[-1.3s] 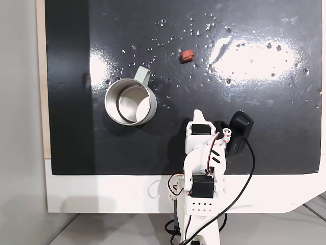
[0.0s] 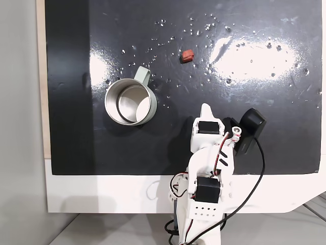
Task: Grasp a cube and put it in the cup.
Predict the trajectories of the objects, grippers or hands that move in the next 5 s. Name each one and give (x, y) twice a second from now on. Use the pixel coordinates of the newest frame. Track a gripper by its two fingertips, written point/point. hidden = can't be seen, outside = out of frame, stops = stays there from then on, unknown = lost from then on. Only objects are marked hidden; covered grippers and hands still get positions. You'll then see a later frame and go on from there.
white robot gripper: (204, 104)/(207, 105) (204, 77)/(209, 77) (197, 64)/(202, 64) (191, 63)/(201, 61) (187, 63)/(202, 59) (183, 63)/(203, 58) (184, 63)/(205, 58) (185, 62)/(206, 58) (183, 61)/(203, 56) (182, 58)/(194, 55) (182, 57)/(194, 54)

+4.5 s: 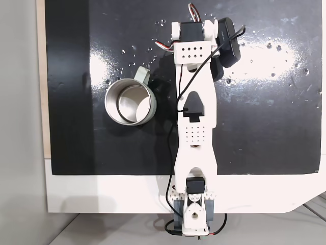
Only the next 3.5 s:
white robot gripper: (182, 58)/(194, 55) (182, 57)/(194, 54) (189, 57)/(202, 54) (177, 71)/(189, 66) (144, 94)/(155, 87) (128, 104)/(139, 96) (127, 108)/(141, 97) (127, 111)/(144, 97)

